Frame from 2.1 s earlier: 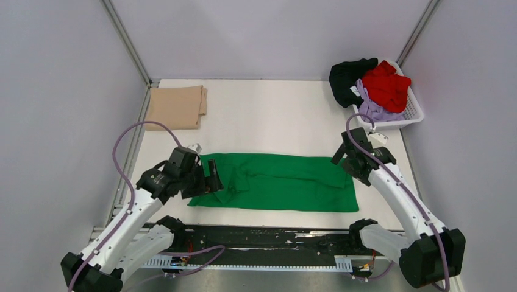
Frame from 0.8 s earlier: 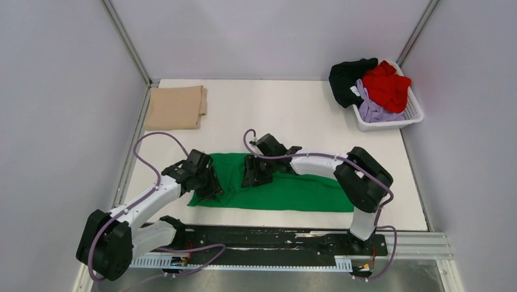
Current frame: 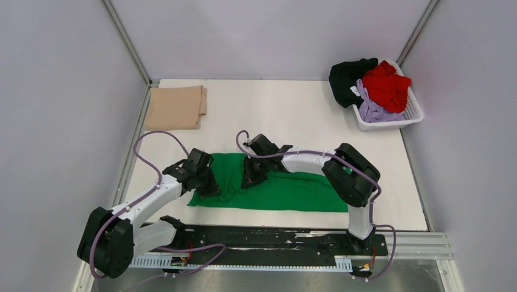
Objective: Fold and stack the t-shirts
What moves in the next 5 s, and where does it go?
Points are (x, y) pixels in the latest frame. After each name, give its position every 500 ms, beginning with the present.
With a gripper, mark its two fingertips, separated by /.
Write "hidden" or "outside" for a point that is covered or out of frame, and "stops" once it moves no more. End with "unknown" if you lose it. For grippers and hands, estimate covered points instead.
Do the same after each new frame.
green t-shirt: (274, 182) (274, 182) (274, 182) (274, 182) (277, 180) (273, 160) (271, 148) stops
robot's left gripper: (219, 192)/(220, 192) (210, 194)/(210, 194) (205, 193)/(207, 192) (196, 179)/(218, 170) (233, 167)/(249, 156) (257, 115)/(268, 101) (275, 99)/(285, 89) (275, 99)/(289, 94) (257, 122)/(277, 124) (240, 198)/(259, 198) (245, 205)/(258, 204)
robot's right gripper: (242, 187)/(243, 187) (246, 189)/(247, 189) (244, 191)/(252, 190) (251, 169)/(271, 168) (296, 163)/(316, 171) (282, 181)/(301, 184) (269, 221)/(286, 215) (276, 193)/(295, 188) (294, 182)/(312, 185) (299, 192)/(310, 194) (304, 199)/(305, 199)

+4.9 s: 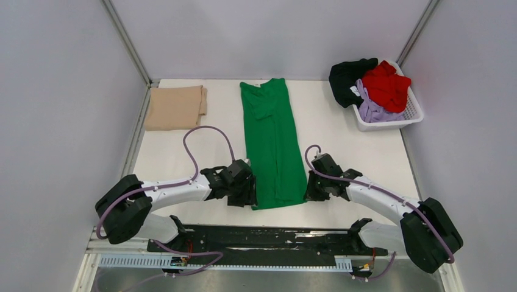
green t-shirt: (273, 146) (273, 148) (272, 150) (271, 151) (270, 140) (269, 132) (269, 129) stops
robot's left gripper: (244, 205)/(258, 205) (253, 204)/(256, 204) (251, 212)/(251, 212) (254, 210)/(254, 210) (255, 174)/(255, 174) (246, 145)/(246, 145) (246, 135)/(246, 135) (241, 131)/(250, 126) (233, 124)/(248, 114) (236, 160)/(253, 153) (241, 165)/(252, 160)
robot's right gripper: (304, 198)/(306, 199) (304, 203)/(304, 203) (301, 209)/(302, 209) (297, 203)/(297, 203) (294, 170)/(295, 170) (293, 140)/(294, 140) (294, 130)/(294, 130) (292, 123)/(294, 124) (287, 118)/(304, 125) (295, 149)/(313, 157) (295, 151)/(312, 160)

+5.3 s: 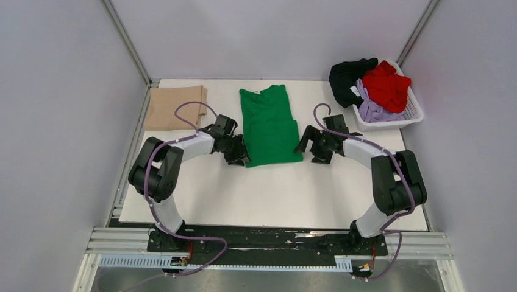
green t-shirt: (270, 127) (270, 127) (269, 132) (267, 144) (260, 153) (258, 152) (257, 150) (256, 147) stops
robot's left gripper: (244, 165)/(251, 162) (251, 163)/(251, 163) (251, 163)/(251, 163) (243, 181)/(243, 181) (234, 171)/(234, 171) (228, 150)/(228, 150) (227, 136)/(227, 136) (228, 132)/(229, 132) (218, 127)/(235, 118) (232, 131)/(248, 122) (231, 127)/(247, 118)
robot's right gripper: (295, 151)/(311, 160) (295, 154)/(307, 160) (297, 158)/(300, 160) (297, 177)/(297, 177) (292, 165)/(292, 166) (289, 142)/(289, 142) (287, 131)/(287, 131) (283, 124)/(284, 125) (280, 116)/(292, 126) (261, 118)/(273, 126) (263, 118)/(275, 128)

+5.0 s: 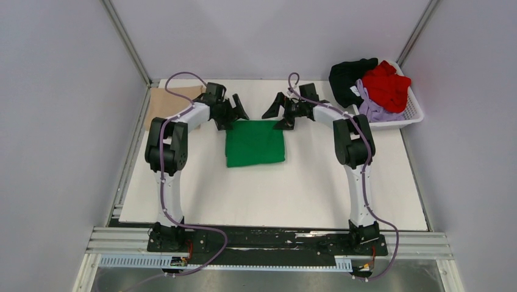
green t-shirt: (255, 143) (256, 144) (257, 144) (257, 144) (258, 144) (259, 144) (252, 139) (221, 118) (196, 100) (187, 90) (181, 95)
robot's left gripper: (231, 127)/(247, 118) (229, 130)/(246, 123) (239, 158)/(254, 150) (225, 150)/(243, 144) (223, 146)/(241, 140) (241, 143)/(249, 142) (235, 133)/(235, 133) (204, 108)/(204, 108) (189, 87)/(189, 87) (185, 76)/(185, 76) (176, 82)/(176, 82)
robot's right gripper: (263, 118)/(275, 128) (264, 125)/(276, 132) (269, 153)/(280, 162) (276, 143)/(290, 148) (294, 152)/(310, 156) (301, 153)/(320, 156) (304, 154)/(323, 157) (311, 151)/(331, 156) (313, 151)/(334, 156) stops

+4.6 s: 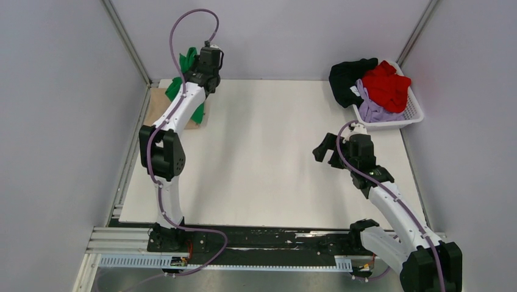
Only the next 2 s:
green t-shirt: (187, 89) (180, 96) (174, 102) (171, 104) (170, 106)
robot's left gripper: (185, 76)/(185, 76) (175, 84)/(175, 84) (166, 95)/(168, 96) (156, 91)/(176, 93) (167, 91)/(190, 84)
robot's right gripper: (314, 151)/(335, 156) (316, 152)/(338, 158) (320, 151)/(342, 159) (325, 148)/(347, 157) (324, 148)/(345, 156)

